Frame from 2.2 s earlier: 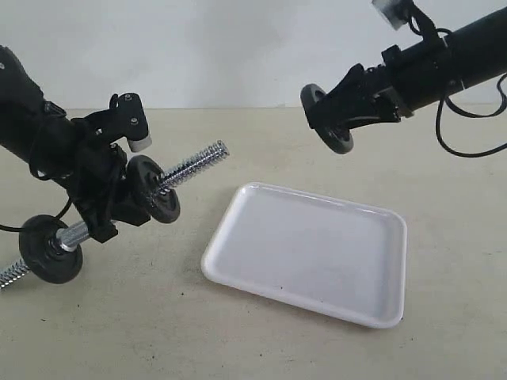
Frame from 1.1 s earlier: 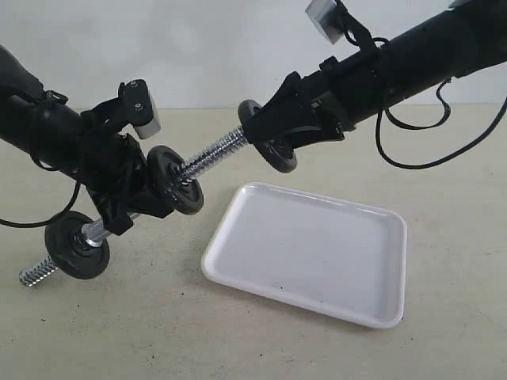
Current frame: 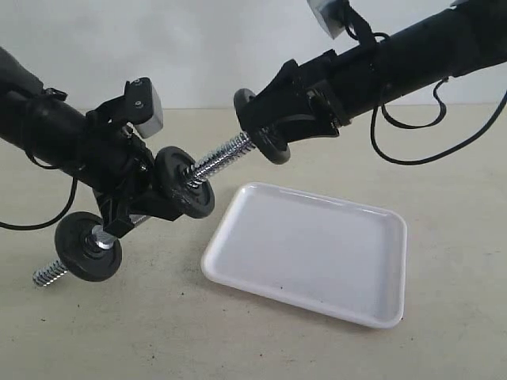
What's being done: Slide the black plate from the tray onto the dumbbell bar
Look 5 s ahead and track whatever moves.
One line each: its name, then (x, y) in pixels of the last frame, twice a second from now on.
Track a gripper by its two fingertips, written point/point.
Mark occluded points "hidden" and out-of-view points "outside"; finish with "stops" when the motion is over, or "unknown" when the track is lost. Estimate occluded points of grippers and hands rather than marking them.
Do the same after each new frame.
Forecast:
black weight plate: (262, 127) (266, 133) (249, 141) (237, 146) (234, 147) (235, 147) (234, 151) (224, 160) (204, 157) (183, 154) (188, 162)
chrome dumbbell bar with plates: (139, 212) (139, 213) (140, 212) (144, 211) (151, 208) (152, 209) (151, 210) (147, 213) (139, 211) (132, 208) (143, 219)
robot's left gripper: (181, 197)/(183, 212) (181, 198)/(183, 213) (179, 198)/(180, 214) (189, 192)/(191, 207) (194, 190)/(196, 205) (194, 191)/(197, 206) (195, 190)/(197, 205) (193, 195)/(196, 210) (189, 192)/(193, 206) (168, 177)/(179, 185) (178, 189)/(191, 186)
robot's right gripper: (241, 120)/(270, 135) (245, 128)/(275, 142) (214, 146)/(248, 153) (210, 144)/(244, 151) (209, 147)/(242, 151) (211, 148)/(244, 151) (208, 148)/(246, 154) (202, 144)/(240, 150) (207, 133)/(250, 135) (211, 138)/(249, 136) (210, 134)/(246, 133)

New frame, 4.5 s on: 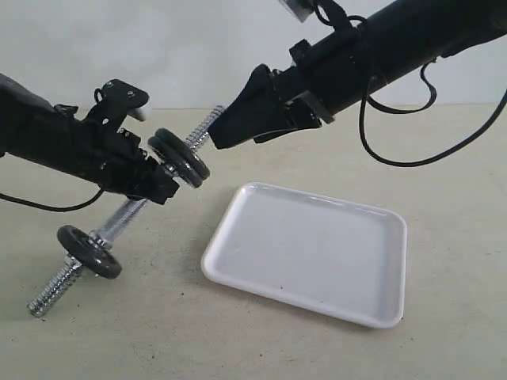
black weight plate: (183, 154) (188, 162) (190, 167) (199, 171) (215, 174) stops
chrome dumbbell bar with plates: (132, 208) (143, 219) (150, 225) (156, 223) (173, 224) (177, 224) stops
robot's left gripper: (168, 177)/(179, 185) (178, 189)/(191, 186) (179, 192)/(192, 192) (179, 189)/(199, 188) (181, 168)/(215, 162) (174, 94)/(199, 90) outside outside outside outside outside
robot's right gripper: (211, 138)/(249, 136) (210, 134)/(246, 133) (209, 132)/(245, 132) (208, 132)/(245, 132) (208, 131)/(245, 132) (204, 108)/(241, 109) outside outside outside outside outside

